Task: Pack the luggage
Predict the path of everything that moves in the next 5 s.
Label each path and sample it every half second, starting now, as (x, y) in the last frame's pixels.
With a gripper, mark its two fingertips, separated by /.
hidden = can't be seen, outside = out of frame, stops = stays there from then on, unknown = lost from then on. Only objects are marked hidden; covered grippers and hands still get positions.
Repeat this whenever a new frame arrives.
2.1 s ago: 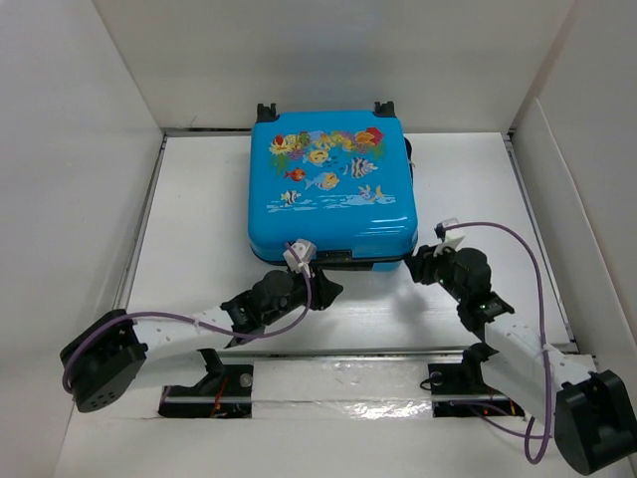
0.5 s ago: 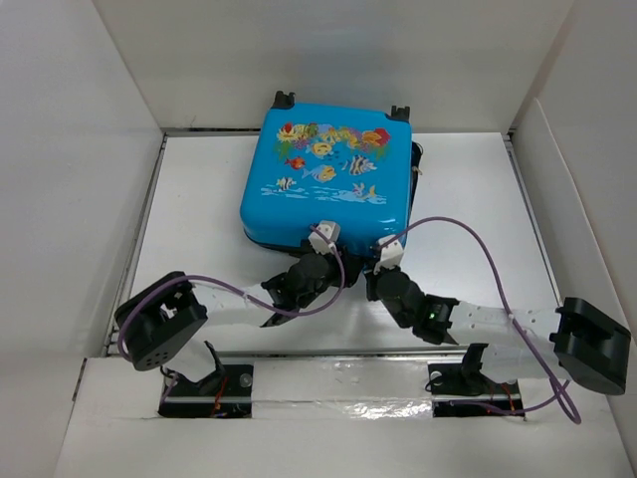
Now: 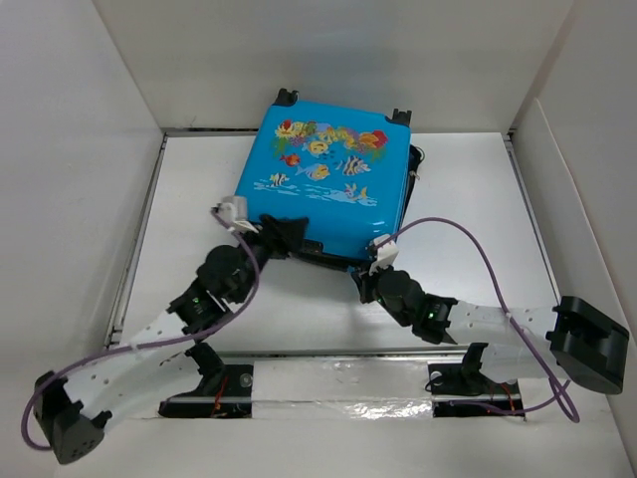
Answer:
blue suitcase with fish print: (324, 182) (324, 183) (340, 184) (343, 187) (348, 194) (358, 203) (365, 210) (361, 202) (338, 207) stops
robot's left gripper: (289, 219)/(306, 218) (214, 203)/(218, 194) (243, 210)/(247, 203) (245, 216)/(251, 210) (245, 237)/(259, 222) (252, 221)/(265, 210) (264, 234)/(273, 229) (279, 247)/(289, 244) (285, 279)/(297, 277) (286, 275)/(298, 273) (289, 272)/(291, 272)
robot's right gripper: (349, 274)/(349, 274) (349, 275)/(349, 275) (321, 268)/(321, 268) (294, 273)/(294, 273) (290, 299)/(299, 287) (328, 249)/(328, 249) (487, 177)/(506, 185) (433, 178)/(448, 182) (386, 142)/(406, 140) (420, 133)/(420, 133) (389, 280)/(389, 280)

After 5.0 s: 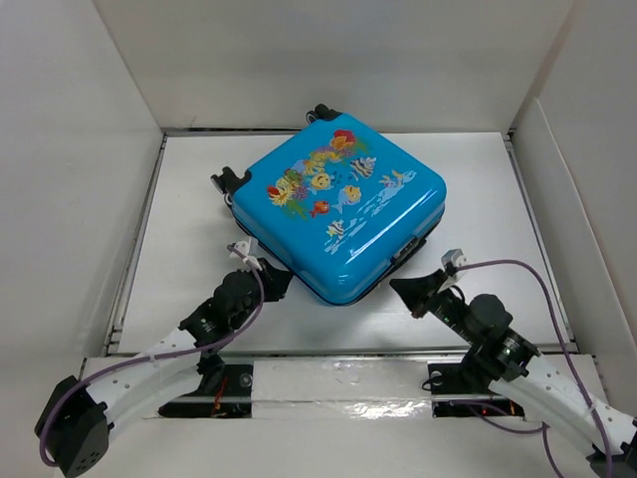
blue suitcase with fish print: (335, 206) (335, 206) (335, 206) (335, 206) (347, 202) (359, 205) (361, 216) (360, 221) (361, 222) (330, 230) (328, 202)
robot's left gripper: (289, 272)/(291, 272) (299, 285)/(301, 285) (309, 287)/(311, 288) (311, 287)/(313, 288) (312, 283)/(314, 283) (276, 261)/(300, 258) (236, 188)/(254, 171) (256, 158)/(271, 142) (265, 146)/(273, 137) (208, 190)/(214, 180) (226, 228)/(230, 225)
robot's right gripper: (389, 281)/(389, 281) (379, 290)/(387, 285) (370, 287)/(376, 282) (368, 290)/(368, 290) (334, 315)/(334, 315) (323, 311)/(323, 311) (319, 332)/(319, 332) (318, 334)/(318, 334) (321, 333)/(321, 333) (354, 325)/(354, 325) (399, 266)/(399, 266)

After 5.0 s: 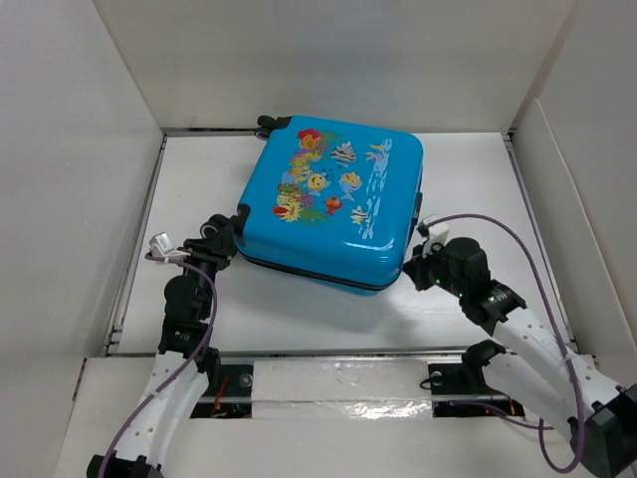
blue suitcase with fish print: (328, 202) (328, 201) (328, 200) (327, 200) (327, 196) (327, 192) (329, 185) (330, 181) (328, 189) stops
robot's left gripper: (226, 228)/(230, 225) (223, 198)/(233, 193) (329, 214)/(330, 215) (347, 289)/(349, 290) (345, 286)/(347, 287) (351, 270)/(353, 271) (366, 272)/(368, 273) (337, 260)/(359, 268) (267, 228)/(284, 224) (195, 183)/(213, 160) (211, 181)/(226, 159)
robot's right gripper: (399, 266)/(399, 266) (408, 245)/(409, 245) (390, 289)/(390, 289) (379, 284)/(390, 278) (383, 276)/(384, 276) (380, 278)/(380, 278) (364, 284)/(364, 284) (361, 281)/(361, 281) (346, 294)/(346, 294) (344, 296)/(344, 296) (342, 297)/(342, 297)

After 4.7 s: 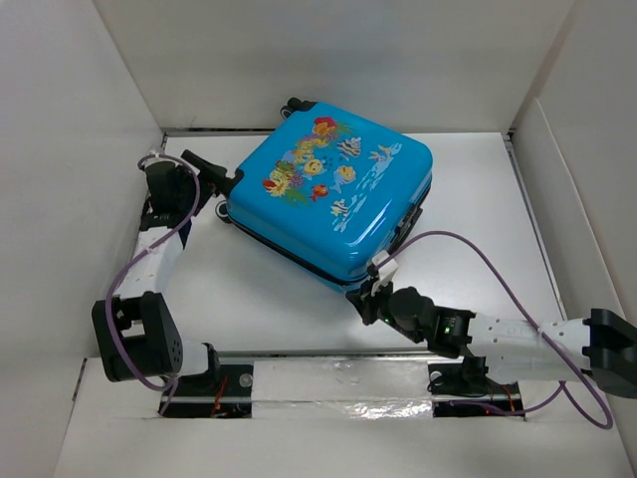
blue suitcase with fish print: (327, 192) (327, 192) (333, 197) (368, 207) (364, 214) (358, 212) (344, 207) (337, 203) (331, 199) stops
robot's left gripper: (207, 192)/(224, 170) (218, 179)/(230, 160) (224, 185)/(231, 172) (271, 229)/(278, 222) (266, 247)/(274, 241) (265, 248)/(274, 242) (256, 245)/(266, 240) (251, 228)/(261, 223) (241, 230)/(251, 221) stops
robot's right gripper: (343, 296)/(343, 296) (342, 296)/(342, 296) (349, 297)/(349, 297) (297, 296)/(297, 296) (351, 270)/(364, 259) (432, 218)/(460, 220) (393, 182)/(415, 178) (435, 214)/(435, 214) (419, 260)/(425, 259) (407, 258)/(415, 255) (402, 254)/(408, 251)

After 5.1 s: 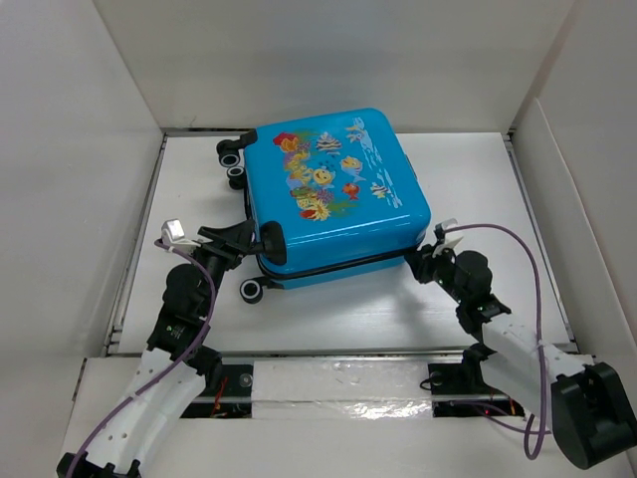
blue suitcase with fish print: (329, 198) (326, 196) (330, 193) (343, 191) (389, 192) (390, 210) (386, 215) (382, 216) (382, 216) (384, 215) (374, 206)
robot's left gripper: (240, 229)/(250, 220) (237, 233)/(246, 224) (247, 233)/(255, 226) (274, 232)/(284, 227) (349, 229)/(363, 228) (296, 214)/(321, 208) (236, 166)/(266, 159) (250, 177)/(282, 188) (253, 167)/(284, 182) (265, 167)/(286, 179) (258, 178)/(283, 182)
robot's right gripper: (404, 253)/(407, 252) (374, 264)/(374, 264) (308, 280)/(308, 280) (300, 288)/(300, 288) (357, 283)/(357, 283) (341, 298)/(341, 298) (329, 312)/(329, 312) (325, 311)/(325, 311) (326, 311)/(326, 311) (326, 310)/(326, 310) (355, 298)/(355, 298)

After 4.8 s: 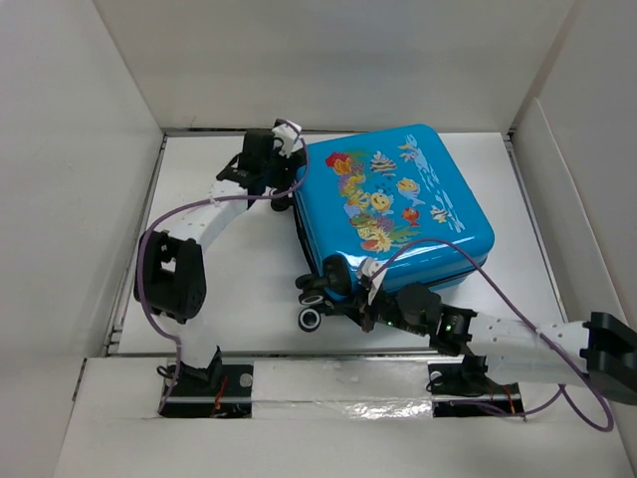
blue suitcase with fish print: (386, 214) (355, 194) (338, 189) (336, 188) (334, 183) (334, 183) (332, 182) (331, 180) (332, 179) (340, 179) (343, 180)
robot's left gripper: (267, 166)/(288, 178) (238, 213)/(262, 206) (292, 250)/(301, 250) (318, 259)/(322, 260) (376, 279)/(382, 285) (380, 277)/(385, 283) (372, 272)/(378, 278) (362, 247)/(369, 251) (364, 245)/(371, 250) (395, 236)/(402, 242) (373, 223)/(381, 227)
robot's right gripper: (333, 303)/(333, 303) (384, 272)/(384, 272) (377, 262)/(377, 262) (386, 262)/(393, 258) (399, 268)/(399, 268) (385, 264)/(394, 260) (377, 264)/(387, 258) (361, 268)/(368, 263) (370, 268)/(380, 264) (384, 259)/(401, 255) (396, 255)/(408, 254)

